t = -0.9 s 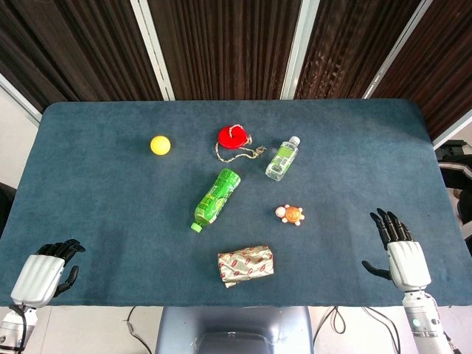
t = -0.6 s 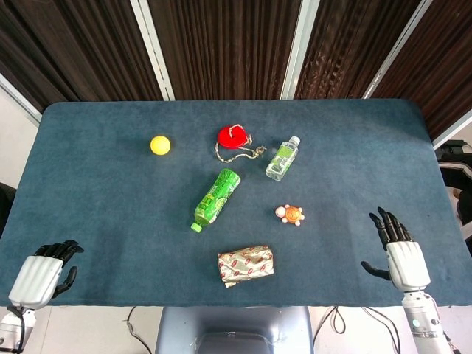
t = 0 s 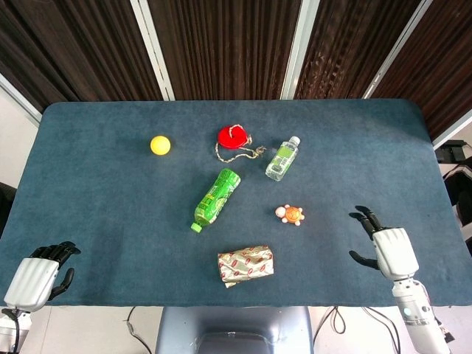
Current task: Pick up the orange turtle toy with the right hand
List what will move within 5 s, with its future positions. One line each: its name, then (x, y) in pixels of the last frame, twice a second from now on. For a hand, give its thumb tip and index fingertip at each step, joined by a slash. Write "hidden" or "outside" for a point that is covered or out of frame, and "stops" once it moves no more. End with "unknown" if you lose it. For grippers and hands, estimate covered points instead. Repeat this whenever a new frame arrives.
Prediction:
orange turtle toy: (291, 215) (291, 215) (291, 215) (291, 215) (292, 216) (297, 219) (301, 223) (310, 226) (318, 225) (318, 225) (320, 229)
left robot hand: (72, 268)/(80, 252) (72, 270)/(80, 254) (68, 270)/(76, 254) (66, 270)/(74, 253) (62, 268)/(70, 251) stops
right robot hand: (350, 252)/(350, 215) (321, 229)/(316, 200) (299, 226)/(296, 198) (290, 224)/(288, 205) (287, 223)/(287, 210) (290, 224)/(294, 214) (294, 230)/(299, 217) (310, 241)/(308, 211) (319, 242)/(313, 208) (318, 240)/(313, 211) (316, 238)/(316, 221)

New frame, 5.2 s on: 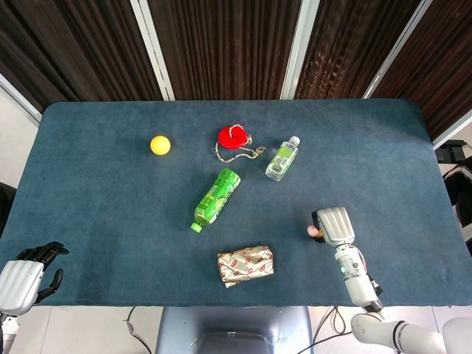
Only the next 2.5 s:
orange turtle toy: (322, 232) (325, 232) (336, 236) (343, 231) (330, 203) (320, 179)
right robot hand: (315, 237)/(318, 227) (317, 237)/(323, 230) (324, 242)/(333, 233) (338, 244)/(343, 221) (343, 245)/(343, 199) (341, 248)/(344, 198)

